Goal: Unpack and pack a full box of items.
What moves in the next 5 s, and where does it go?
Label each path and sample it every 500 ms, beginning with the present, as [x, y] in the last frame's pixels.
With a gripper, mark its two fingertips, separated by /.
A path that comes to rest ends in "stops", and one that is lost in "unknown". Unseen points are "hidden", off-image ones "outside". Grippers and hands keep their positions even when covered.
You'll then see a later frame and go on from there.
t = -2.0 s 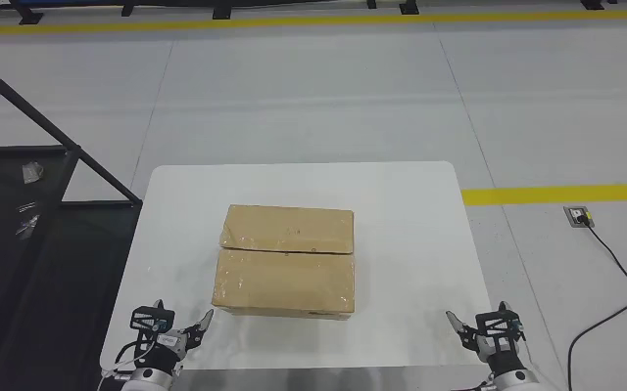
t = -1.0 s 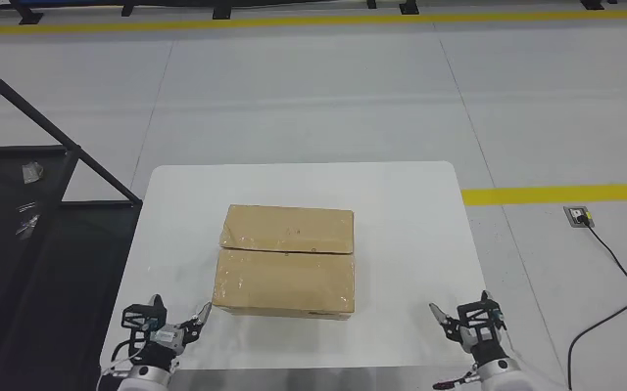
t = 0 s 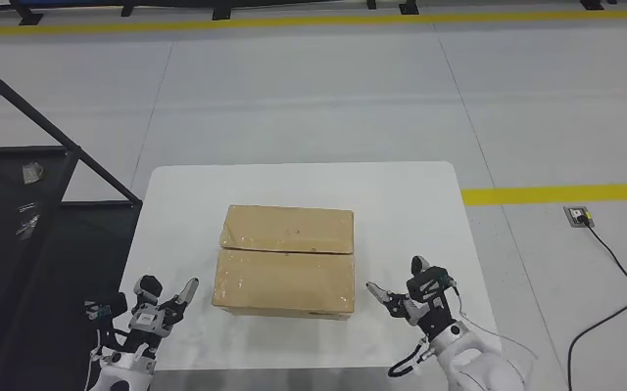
robot's left gripper: [146, 279]/[198, 281] [148, 278]/[180, 275] [152, 278]/[184, 276] [153, 276]/[186, 275] [172, 285]/[204, 301] [188, 316]/[223, 348] [189, 314]/[225, 345] [194, 309]/[232, 342] [193, 309]/[232, 340] [197, 309]/[235, 341] [192, 312]/[231, 345]
robot's right gripper: [364, 288]/[415, 259] [351, 272]/[374, 252] [355, 269]/[357, 253] [365, 287]/[347, 264] [354, 381]/[343, 319] [353, 336]/[348, 295] [357, 280]/[356, 269] [355, 256]/[344, 265] [342, 248]/[335, 269] [341, 236]/[335, 257] [335, 196]/[328, 212]

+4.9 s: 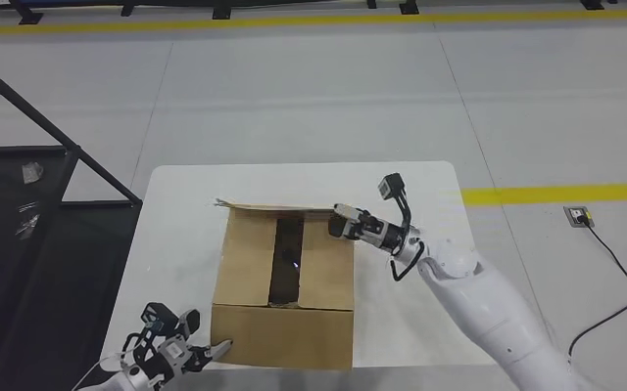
robot's left gripper: [193, 312]/[232, 344] [190, 315]/[229, 347] [193, 316]/[233, 347] [168, 304]/[203, 329] [159, 305]/[192, 326] [169, 309]/[203, 334] [187, 300]/[229, 329] [187, 274]/[242, 289] [128, 284]/[181, 283] [134, 292]/[182, 290] [110, 282]/[155, 277]
robot's right gripper: [338, 205]/[330, 221] [331, 169]/[334, 186] [334, 172]/[340, 192] [289, 208]/[296, 223] [262, 237]/[281, 256] [261, 228]/[272, 246] [248, 219]/[254, 237] [224, 223]/[233, 236] [223, 241]/[231, 241] [234, 269]/[240, 254] [235, 288]/[237, 256]

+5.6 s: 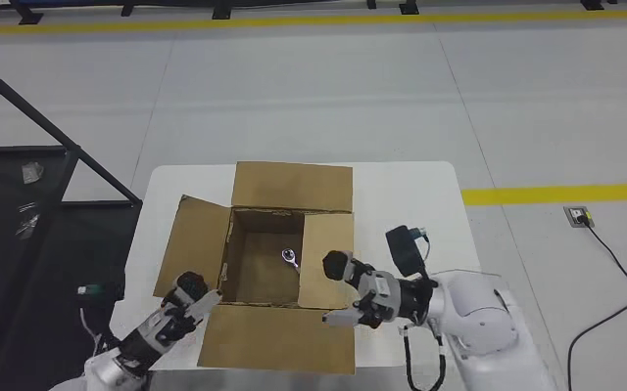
robot's left gripper: [197, 277]/[218, 296] [243, 280]/[273, 292] [266, 282]/[289, 272] [302, 275]/[324, 265] [313, 268]/[327, 259] [347, 252]/[367, 242] [370, 257]/[400, 248] [368, 243]/[392, 232] [232, 230]/[218, 215] [143, 286]/[101, 275] [147, 288]/[103, 279]
robot's right gripper: [326, 325]/[326, 258] [364, 343]/[366, 273] [364, 343]/[366, 273] [364, 343]/[366, 273] [364, 343]/[366, 273] [380, 337]/[386, 271] [442, 369]/[454, 299] [447, 365]/[453, 295] [315, 330]/[356, 261] [264, 280]/[297, 224] [284, 269]/[325, 235]

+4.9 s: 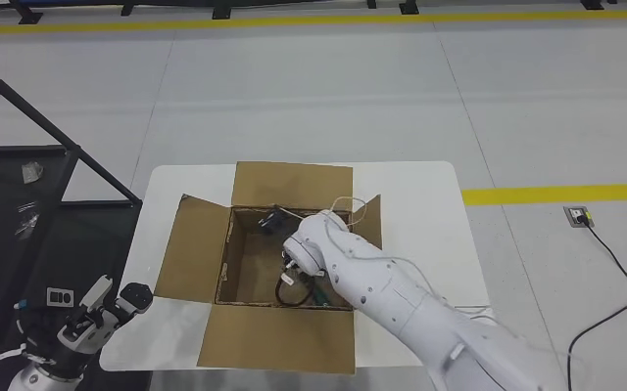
metal socket: hidden hidden hidden [313, 258] [385, 243] [438, 239] [437, 257] [434, 262] stops
robot's left gripper: [147, 288]/[103, 279] [147, 288]/[103, 279] [147, 288]/[103, 279] [147, 288]/[103, 279] [147, 288]/[103, 279] [147, 288]/[103, 279] [147, 288]/[103, 279] [147, 288]/[103, 279] [147, 288]/[103, 279] [147, 288]/[103, 279] [134, 292]/[86, 284]
robot's right gripper: [280, 271]/[320, 234] [294, 271]/[330, 242] [305, 260]/[313, 254] [285, 247]/[294, 238] [406, 209]/[418, 204] [430, 238]/[440, 236] [433, 254]/[442, 253] [429, 260]/[439, 260] [415, 250]/[457, 248] [348, 216]/[409, 177] [257, 280]/[297, 228]

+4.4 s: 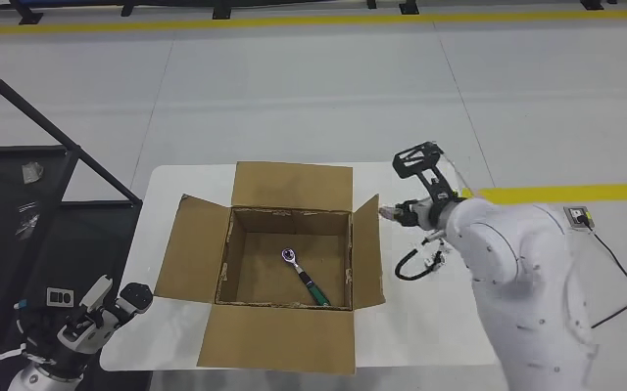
green-handled ratchet wrench: [306, 278] [306, 278] [306, 278] [306, 278] [306, 278] [306, 278] [295, 275] [258, 251] [299, 251] [336, 258] [373, 264]
robot's left gripper: [147, 288]/[103, 279] [138, 289]/[91, 281] [135, 293]/[86, 286] [136, 291]/[87, 282] [133, 289]/[85, 279] [132, 287]/[84, 276] [132, 286]/[84, 274] [138, 281]/[92, 270] [144, 280]/[99, 269] stops
robot's right gripper: [376, 214]/[436, 188] [259, 271]/[301, 215] [277, 282]/[319, 248] [291, 279]/[315, 262] [293, 277]/[307, 267] [297, 280]/[309, 271] [289, 267]/[290, 266] [244, 241]/[245, 240] [282, 226]/[283, 224] [427, 207]/[428, 206] [405, 260]/[406, 260]

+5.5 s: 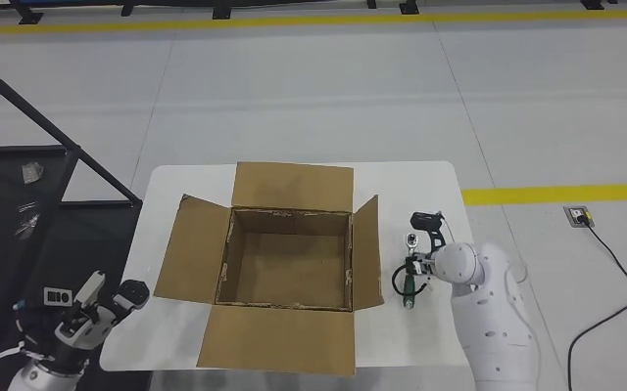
robot's left gripper: [143, 285]/[95, 275] [140, 286]/[92, 276] [137, 286]/[88, 276] [130, 286]/[79, 278] [135, 284]/[85, 276] [137, 286]/[89, 277] [142, 285]/[96, 276] [140, 286]/[93, 277] [119, 286]/[65, 279] [117, 288]/[62, 281] [117, 289]/[61, 282]
robot's right gripper: [406, 262]/[407, 263] [405, 265]/[406, 265] [402, 269]/[405, 269] [396, 240]/[421, 244] [352, 231]/[399, 218] [368, 240]/[422, 237] [387, 248]/[442, 251] [381, 255]/[437, 255] [368, 257]/[421, 257] [354, 257]/[406, 255] [349, 251]/[401, 249]

